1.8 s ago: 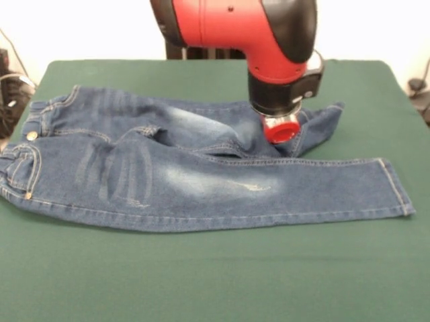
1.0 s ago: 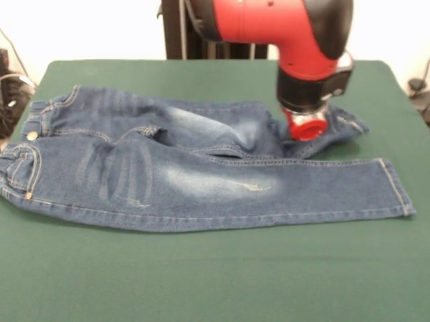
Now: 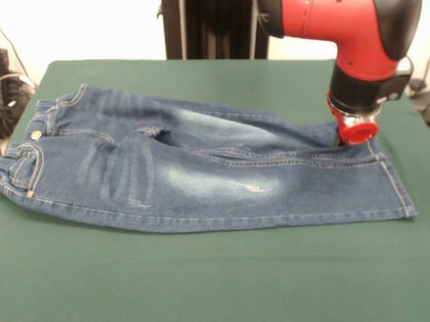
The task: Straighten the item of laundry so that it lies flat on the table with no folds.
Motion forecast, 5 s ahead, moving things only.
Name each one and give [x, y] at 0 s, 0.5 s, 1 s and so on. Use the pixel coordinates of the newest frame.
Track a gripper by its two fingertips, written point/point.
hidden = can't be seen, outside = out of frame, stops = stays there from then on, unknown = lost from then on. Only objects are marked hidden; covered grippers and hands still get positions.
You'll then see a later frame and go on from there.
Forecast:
gripper: [333, 151]/[333, 151] [314, 132]/[314, 132] [332, 100]/[332, 100] [281, 102]/[281, 102] [212, 102]/[212, 102] [191, 103]/[191, 103] [205, 112]/[205, 112] [225, 121]/[225, 121] [224, 131]/[224, 131] [224, 133]/[224, 133] [226, 130]/[226, 130]

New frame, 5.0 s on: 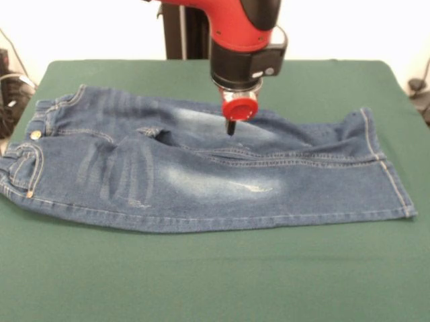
gripper: [226, 130]/[226, 130] [229, 120]/[229, 120] [253, 119]/[253, 119] [259, 114]/[259, 114] [253, 123]/[253, 123] [254, 128]/[254, 128] [255, 128]/[255, 128] [259, 119]/[259, 119] [276, 98]/[276, 98] [272, 95]/[272, 95] [238, 111]/[238, 111]

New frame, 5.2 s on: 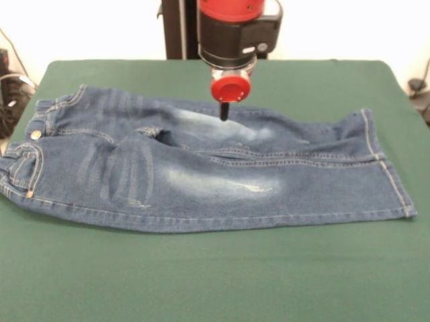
gripper: [219, 115]/[219, 115] [217, 118]/[217, 118] [216, 125]/[216, 125] [232, 128]/[232, 128] [267, 129]/[267, 129] [286, 122]/[286, 122] [314, 119]/[314, 119] [324, 122]/[324, 122] [311, 135]/[311, 135] [303, 144]/[303, 144] [313, 142]/[313, 142]

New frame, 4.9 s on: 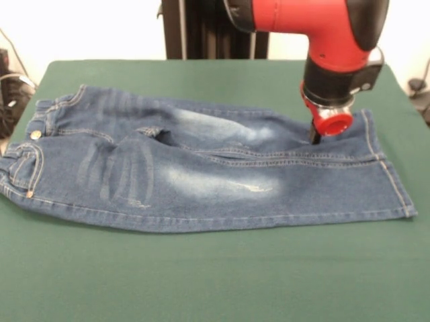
gripper: [309, 143]/[309, 143] [326, 131]/[326, 131] [329, 124]/[329, 124] [316, 131]/[316, 131] [313, 137]/[313, 137] [315, 136]/[315, 136] [335, 127]/[335, 127] [358, 111]/[358, 111] [346, 121]/[346, 121] [329, 142]/[329, 142] [330, 142]/[330, 142]

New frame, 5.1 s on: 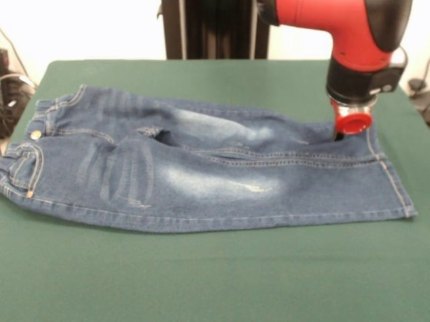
gripper: [333, 141]/[333, 141] [361, 136]/[361, 136] [366, 132]/[366, 132] [324, 133]/[324, 133] [320, 135]/[320, 135] [328, 140]/[328, 140] [335, 140]/[335, 140] [359, 135]/[359, 135] [380, 126]/[380, 126] [316, 126]/[316, 126] [219, 127]/[219, 127]

